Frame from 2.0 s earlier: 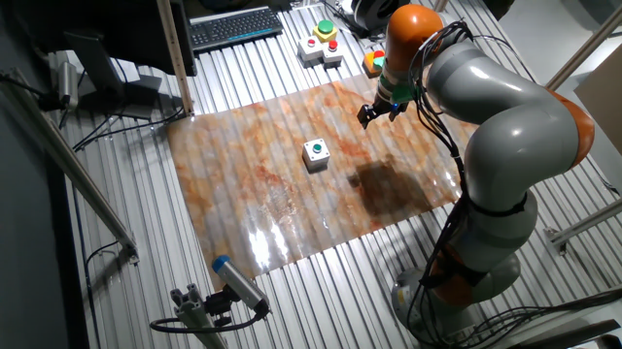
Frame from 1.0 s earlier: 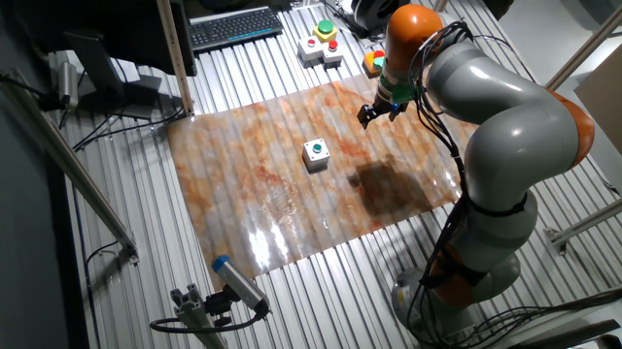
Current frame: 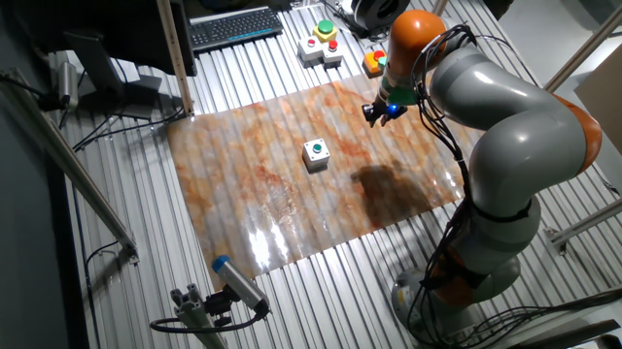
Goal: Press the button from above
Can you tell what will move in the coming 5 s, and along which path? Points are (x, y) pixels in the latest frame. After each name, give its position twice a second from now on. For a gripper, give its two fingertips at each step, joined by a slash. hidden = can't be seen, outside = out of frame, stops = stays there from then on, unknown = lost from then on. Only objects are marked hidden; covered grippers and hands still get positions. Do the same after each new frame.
gripper: (370, 124)/(379, 124) (374, 124)/(375, 124) (375, 124)/(375, 124) (375, 124)/(375, 124) (375, 124)/(375, 124) (375, 124)/(375, 124) (375, 124)/(375, 124) (374, 124)/(374, 124) (374, 124)/(374, 124) (371, 123)/(371, 123) (362, 127)/(362, 127)

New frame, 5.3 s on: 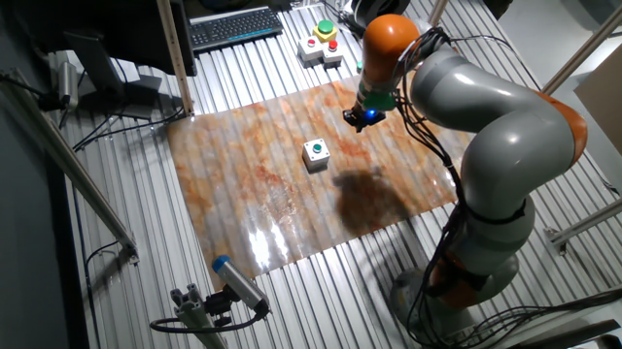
gripper: (357, 129)/(357, 129) (350, 131)/(350, 131) (345, 132)/(345, 132) (338, 133)/(338, 133) (336, 134)/(336, 134) (333, 135)/(339, 135) (331, 136)/(341, 136) (328, 136)/(343, 137) stops

